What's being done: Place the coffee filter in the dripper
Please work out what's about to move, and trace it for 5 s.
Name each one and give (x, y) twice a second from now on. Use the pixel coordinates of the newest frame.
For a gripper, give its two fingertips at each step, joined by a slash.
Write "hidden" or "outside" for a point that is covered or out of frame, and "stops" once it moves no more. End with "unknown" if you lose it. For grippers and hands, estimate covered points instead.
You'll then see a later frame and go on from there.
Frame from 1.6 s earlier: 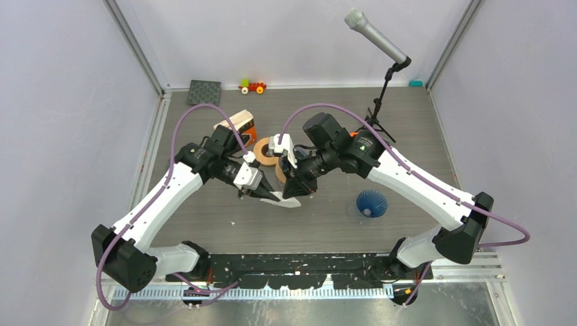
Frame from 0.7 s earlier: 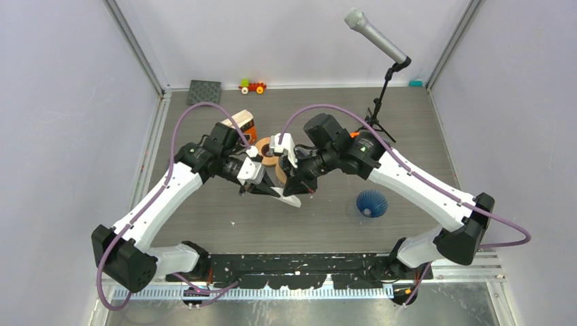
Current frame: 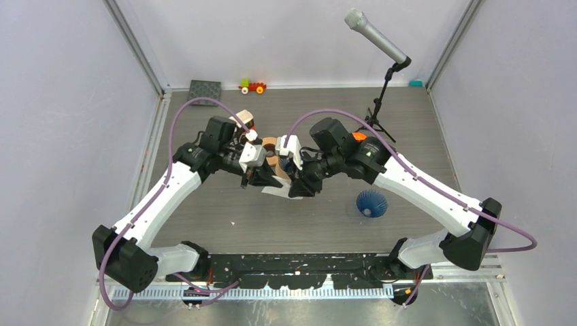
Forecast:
white paper coffee filter: (281, 187) (284, 182) (287, 177) (290, 171) (289, 169) (287, 167) (286, 166) (286, 167) (285, 171) (286, 175) (289, 180)
robot's left gripper: (283, 184)/(283, 185) (286, 174)/(286, 175) (284, 165)/(284, 166) (285, 157)/(284, 169) (282, 128)/(286, 143) (289, 140)/(295, 151) (294, 148)/(300, 158) (296, 154)/(302, 164) (297, 157)/(301, 166) (301, 163)/(302, 167) (300, 166)/(301, 166)
robot's right gripper: (289, 195)/(290, 189) (290, 188)/(292, 183) (298, 179)/(298, 179) (301, 175)/(301, 175) (310, 168)/(310, 168) (306, 171)/(306, 171) stops

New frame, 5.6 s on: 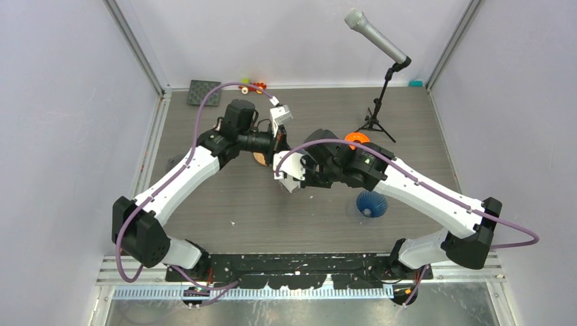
white paper coffee filter: (288, 176) (287, 163) hidden hidden hidden hidden hidden (290, 163) stops
robot's left gripper: (300, 162)/(300, 162) (300, 151)/(300, 152) (298, 145)/(299, 146) (298, 145)/(298, 146) (297, 148)/(297, 148) stops
robot's right gripper: (309, 176)/(309, 176) (309, 168)/(309, 168) (304, 163)/(304, 163) (303, 162)/(303, 162) (302, 164)/(302, 164) (302, 167)/(302, 166) (302, 170)/(303, 164) (309, 161)/(315, 149) (311, 148)/(319, 138) (305, 154)/(314, 146) (305, 154)/(313, 146)

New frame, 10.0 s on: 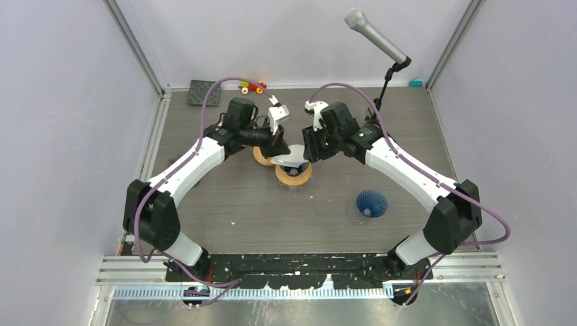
robot's left gripper: (290, 151)/(291, 152) (291, 156)/(291, 156) (293, 157)/(293, 158) (291, 156)/(291, 158) (285, 149)/(291, 162) (276, 151)/(290, 163) (275, 152)/(292, 161) (274, 151)/(289, 158) (274, 156)/(287, 162) stops

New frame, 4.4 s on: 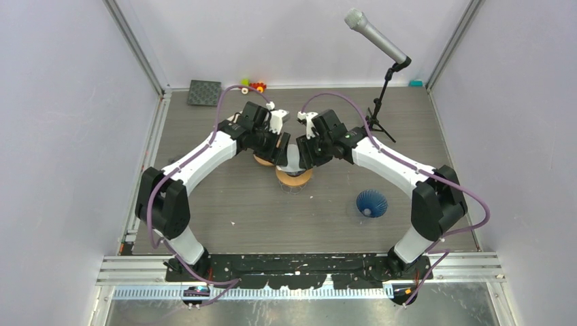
robot's left gripper: (275, 158)/(287, 163) (275, 158)/(288, 163) (276, 157)/(288, 163) (273, 156)/(288, 163) (271, 150)/(288, 159) (271, 144)/(289, 154) (271, 149)/(288, 158) (272, 154)/(288, 163) (272, 155)/(289, 164) (273, 148)/(291, 159) (271, 141)/(289, 153)
robot's right gripper: (301, 166)/(311, 162) (301, 167)/(310, 162) (300, 167)/(310, 162) (299, 162)/(309, 157) (301, 161)/(312, 156) (301, 158)/(312, 152) (302, 159)/(313, 153) (301, 165)/(311, 160) (300, 165)/(311, 159) (300, 162)/(312, 155) (301, 156)/(312, 149)

